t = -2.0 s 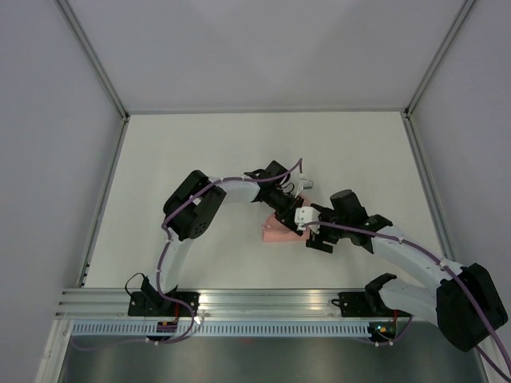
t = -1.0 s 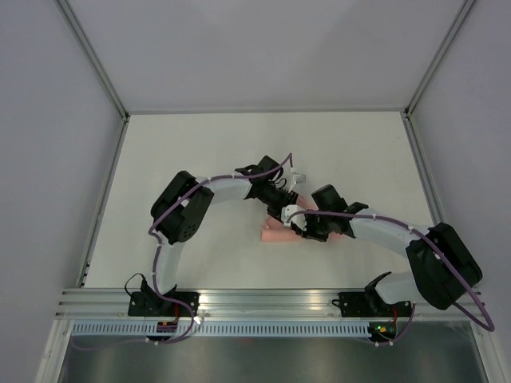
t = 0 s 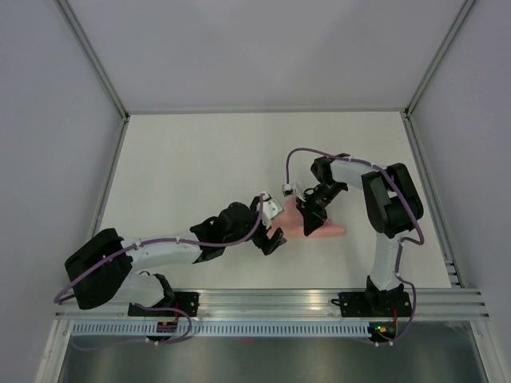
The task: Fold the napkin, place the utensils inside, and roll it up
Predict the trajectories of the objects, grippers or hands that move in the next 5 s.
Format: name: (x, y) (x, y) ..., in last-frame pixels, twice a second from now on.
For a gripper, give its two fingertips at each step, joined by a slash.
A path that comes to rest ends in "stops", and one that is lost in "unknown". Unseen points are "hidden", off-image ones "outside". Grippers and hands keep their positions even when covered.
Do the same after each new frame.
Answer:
pink napkin: (301, 226) (302, 226) (302, 226) (305, 229) (311, 231) (318, 231) (307, 232) (304, 232) stops
robot's left gripper: (272, 218)/(284, 237) (293, 215)/(302, 240) (300, 231)/(302, 236) (302, 233)/(303, 237) (304, 236)/(305, 238) (312, 232)/(313, 235) (300, 235)/(301, 237) (297, 236)/(299, 238) stops
robot's right gripper: (305, 234)/(305, 232) (305, 235)/(305, 233) (305, 236)/(305, 234) (306, 237)/(306, 232) (307, 218)/(311, 207) (323, 205)/(333, 192) (337, 191)/(349, 181) (347, 185)/(359, 175) (328, 223)/(333, 204) (307, 245)/(307, 225) (304, 239)/(304, 232)

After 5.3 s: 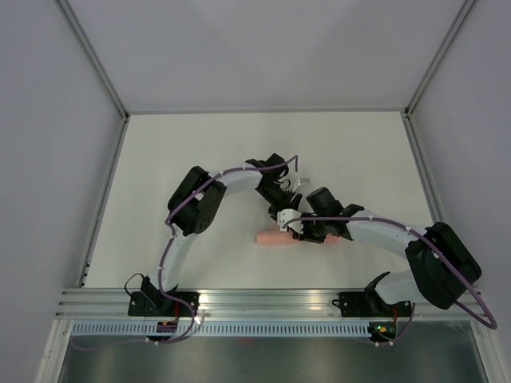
robot's left gripper: (291, 230)/(296, 232) (272, 192)/(278, 194) (253, 194)/(261, 198) (279, 217)/(288, 231) (296, 228)/(301, 244) (298, 234)/(299, 240) (299, 233)/(300, 237) (297, 231)/(298, 234) (296, 229)/(298, 231) (295, 229)/(296, 230) (291, 229)/(295, 233)
robot's right gripper: (303, 238)/(303, 232) (305, 236)/(304, 232) (308, 239)/(307, 237) (309, 240)/(308, 239) (309, 240)/(308, 239) (309, 240)/(308, 237) (308, 220)/(310, 209) (324, 202)/(330, 190) (334, 223)/(340, 204) (308, 238)/(308, 215) (301, 232)/(301, 221)

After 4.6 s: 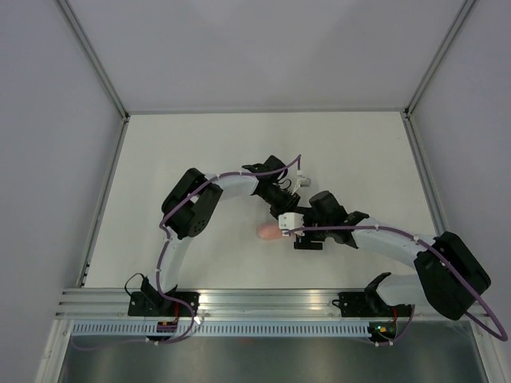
pink napkin: (297, 227) (296, 231) (291, 225) (286, 221) (282, 221) (277, 219) (275, 217) (275, 217) (274, 212) (273, 206) (272, 200)
robot's left gripper: (294, 229)/(295, 231) (290, 227)/(294, 231) (266, 180)/(275, 185) (232, 185)/(247, 187) (234, 214)/(248, 214) (249, 220)/(263, 219) (252, 217)/(265, 213) (253, 214)/(265, 208) (255, 205)/(262, 202) (255, 195)/(262, 193) (262, 184)/(272, 184)
robot's right gripper: (303, 241)/(303, 219) (301, 230)/(301, 223) (296, 229)/(296, 223) (291, 226)/(292, 221) (283, 227)/(285, 225) (276, 224)/(278, 224) (272, 221)/(275, 221) (271, 221)/(274, 220) (268, 219)/(272, 219) (270, 210)/(277, 209) (275, 208)/(280, 208)

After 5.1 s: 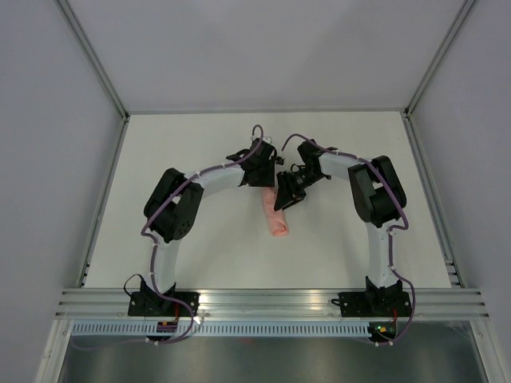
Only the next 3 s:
robot's left gripper: (263, 184)/(272, 184) (262, 182)/(275, 183) (262, 178)/(278, 179) (260, 152)/(277, 153) (235, 176)/(251, 181) (230, 188)/(245, 194) unknown
robot's right gripper: (275, 209)/(280, 208) (278, 209)/(284, 209) (283, 207)/(288, 207) (298, 187)/(304, 185) (345, 172)/(358, 164) (350, 179)/(366, 171) unknown

